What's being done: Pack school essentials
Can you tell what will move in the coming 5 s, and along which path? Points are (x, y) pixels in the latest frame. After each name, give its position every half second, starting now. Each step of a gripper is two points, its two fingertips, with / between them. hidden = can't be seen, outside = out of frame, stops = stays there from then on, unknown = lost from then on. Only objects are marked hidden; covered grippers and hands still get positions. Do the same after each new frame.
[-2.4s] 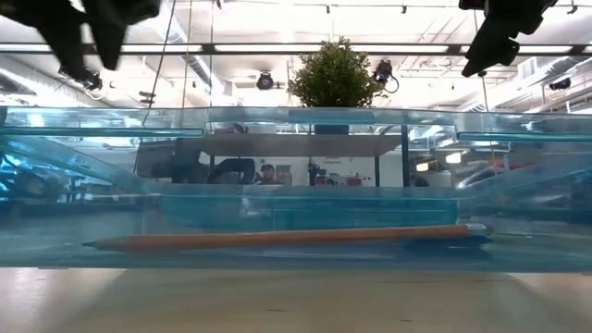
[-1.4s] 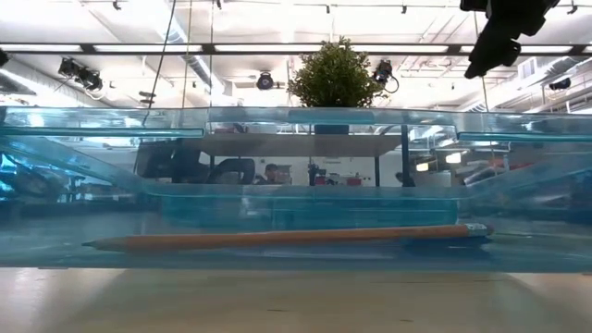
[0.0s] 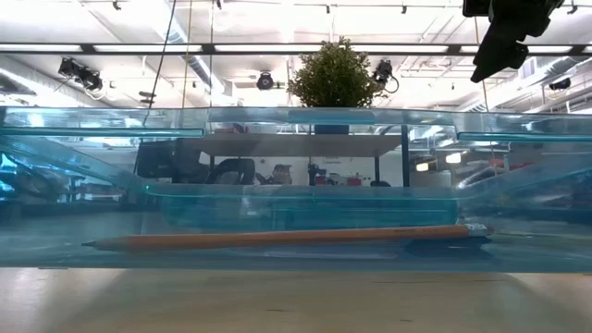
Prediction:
orange pencil with red cap eraser: hidden hidden hidden (182, 65) (267, 79) (284, 117) (282, 197) (297, 212) stops
robot's left gripper: outside outside outside (219, 53)/(220, 49) (278, 80)/(278, 73) (286, 115)/(285, 105) (269, 133)/(264, 104) (300, 97)/(310, 29) (345, 14)/outside outside outside
robot's right gripper: (475, 64)/(473, 81) (476, 65)/(473, 81) (476, 65)/(472, 81) (490, 69)/(486, 86) (543, 73)/(538, 93) (541, 73)/(536, 93) (541, 74)/(537, 93) (546, 70)/(550, 91) (528, 46)/(535, 81) (511, 94)/(526, 139) (466, 180)/(494, 207)

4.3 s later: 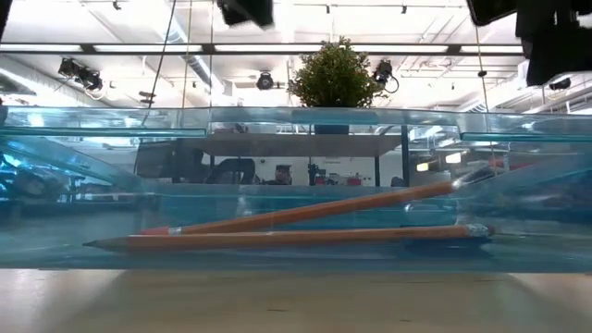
translucent blue pencil case: (302, 190) (302, 190) (302, 190) (301, 190) (297, 191) (296, 191) (296, 191) (296, 191) (296, 191) (296, 191) (294, 203)
orange pencil with red cap eraser: (301, 212) (301, 212) (301, 212) (299, 212) (292, 213) (290, 213) (290, 213) (290, 213) (290, 213) (290, 212) (264, 216)
orange pencil with small eraser: (288, 238) (288, 238) (288, 238) (286, 238) (278, 239) (275, 239) (275, 239) (275, 239) (275, 239) (274, 238) (246, 245)
blue eraser: (444, 238) (444, 238) (444, 238) (442, 238) (434, 239) (433, 239) (433, 239) (433, 239) (433, 239) (431, 238) (403, 242)
robot's left gripper: (269, 24)/outside outside outside outside outside outside outside outside (140, 72)/(137, 61) (156, 130)/(152, 121) (164, 230)/(162, 226)
robot's right gripper: (523, 40)/(534, 87) (481, 173)/(507, 201) (465, 185)/(490, 210) (466, 187)/(489, 212) (459, 185)/(481, 212) (472, 177)/(492, 210) (459, 164)/(479, 200) (480, 165)/(493, 203) (456, 164)/(472, 199) (453, 174)/(465, 201) (453, 175)/(467, 202)

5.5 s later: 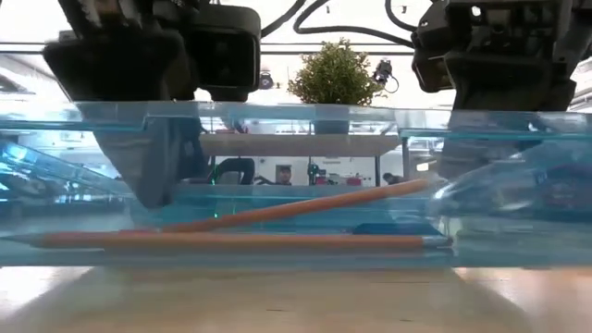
translucent blue pencil case: (290, 187) (290, 190) (290, 190) (290, 190) (290, 187) (296, 187) (303, 147) (298, 158) (296, 162) (296, 178) (296, 175)
orange pencil with red cap eraser: (273, 212) (273, 213) (273, 213) (273, 213) (273, 212) (276, 214) (276, 194) (241, 64) (213, 60) (220, 172) (245, 208)
orange pencil with small eraser: (228, 241) (228, 243) (228, 243) (228, 243) (228, 241) (236, 242) (292, 236) (284, 233) (281, 233) (281, 240) (281, 240)
blue eraser: (398, 233) (397, 234) (397, 234) (397, 234) (398, 233) (405, 236) (403, 246) (394, 235) stops
robot's left gripper: (154, 205)/(151, 198) (151, 196)/(149, 191) (179, 96)/(178, 92) (198, 65)/(198, 61) (205, 29)/(204, 25) (195, 37)/(195, 34) stops
robot's right gripper: (444, 177)/(458, 201) (448, 169)/(451, 195) (449, 138)/(418, 160) (417, 141)/(401, 165) (408, 184)/(390, 196) (403, 194)/(391, 200) (413, 204)/(409, 205) (368, 103)/(363, 109) (421, 123)/(410, 127) (417, 129)/(402, 135) (401, 109)/(369, 127)

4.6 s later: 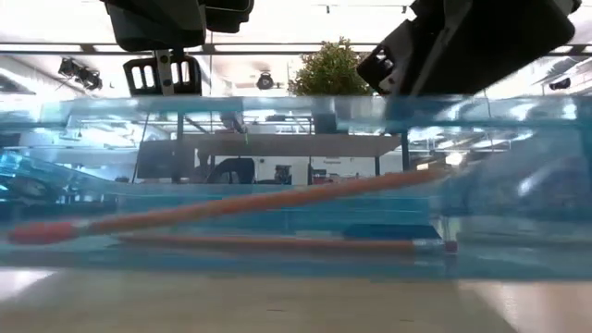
translucent blue pencil case: (296, 185) (296, 172) (296, 168) (296, 168) (295, 169) (289, 173) (284, 171) (282, 169) (276, 199) (279, 224) (292, 217)
orange pencil with red cap eraser: (231, 204) (248, 209) (246, 209) (246, 209) (241, 210) (218, 212) (220, 214) (228, 215) (232, 217) (253, 216) (276, 212)
orange pencil with small eraser: (280, 243) (281, 239) (280, 237) (280, 237) (278, 237) (266, 240) (261, 239) (262, 239) (264, 243) (278, 241) (292, 233)
blue eraser: (390, 235) (390, 232) (390, 230) (390, 230) (389, 230) (384, 231) (381, 230) (381, 229) (377, 231) (371, 228) (366, 223)
robot's left gripper: (195, 39)/(194, 33) (198, 43)/(197, 33) (206, 97)/(205, 92) (145, 130)/(138, 118) (165, 223)/(152, 205) (157, 233)/(132, 203) (55, 87)/(27, 52) (171, 191)/(168, 184) (103, 294)/(72, 282) (183, 298)/(173, 301) (211, 280)/(204, 281)
robot's right gripper: (414, 121)/(393, 131) (402, 109)/(368, 127) (443, 96)/(415, 117) (448, 14)/(441, 36) (453, 13)/(447, 36) (455, 15)/(448, 36) (447, 23)/(442, 41) (451, 31)/(446, 47) (451, 33)/(445, 48) (420, 52)/(417, 62) (434, 28)/(422, 56)

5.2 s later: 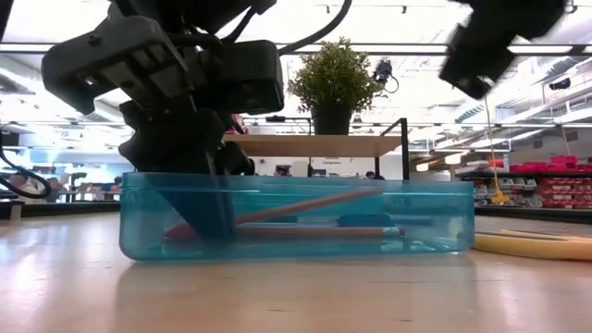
translucent blue pencil case: (294, 216) (320, 216) (322, 215) stops
orange pencil with red cap eraser: (279, 211) (296, 210) stops
orange pencil with small eraser: (294, 232) (310, 230) stops
blue eraser: (365, 222) (376, 221) stops
yellow-handled scissors: (555, 244) (555, 244) (555, 243) (555, 243) (553, 240) (551, 237) (551, 237) (552, 237) (551, 208) (500, 115) (388, 111)
robot's left gripper: (214, 277)/(207, 279) (242, 256)/(238, 256) (254, 241)/(251, 240) (307, 164)/(307, 157) (309, 101)/(310, 92) (307, 15)/(307, 9) (301, 20)/(301, 16) (303, 24)/(304, 21) (315, 19)/(316, 16) (311, 24)/(311, 21) outside
robot's right gripper: (458, 49)/(442, 80) (563, 218)/(561, 239) (578, 258)/(582, 267) (566, 271)/(566, 273) (559, 256)/(558, 256) (518, 98)/(518, 98) outside outside outside outside/(588, 88) (366, 87)/(363, 93)

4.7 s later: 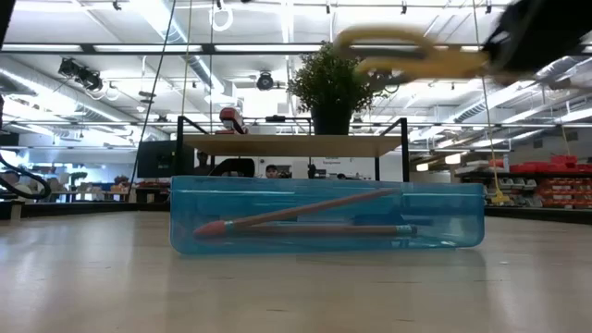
translucent blue pencil case: (326, 215) (326, 215) (327, 215) (327, 208) (339, 208) (358, 218) (377, 227) (381, 229) (381, 229) (372, 229) (370, 229)
orange pencil with red cap eraser: (298, 211) (298, 211) (298, 211) (303, 209) (314, 210) (325, 214) (335, 218) (338, 219) (338, 219) (329, 219) (327, 219)
blue eraser: (379, 221) (379, 221) (379, 221) (383, 215) (404, 216) (435, 224) (466, 232) stops
yellow-handled scissors: (453, 65) (344, 141) (312, 202) (319, 216) (337, 221) (367, 236) (396, 250) (402, 253) (402, 253) (395, 255) (393, 255)
robot's left gripper: outside outside outside outside outside outside (298, 127)/(301, 126) (266, 115)/(267, 114) (247, 67)/(248, 65) (234, 53)/(234, 52) (231, 47)/(231, 46)
robot's right gripper: (505, 77)/(498, 85) (325, 105)/(323, 111) (355, 134)/(350, 147) (358, 168)/(357, 166) (420, 199)/(410, 200) (412, 162)/(403, 166) (471, 164)/(451, 168) (429, 158)/(420, 159) (482, 200)/(465, 199) (459, 186)/(445, 188) (458, 189)/(445, 190)

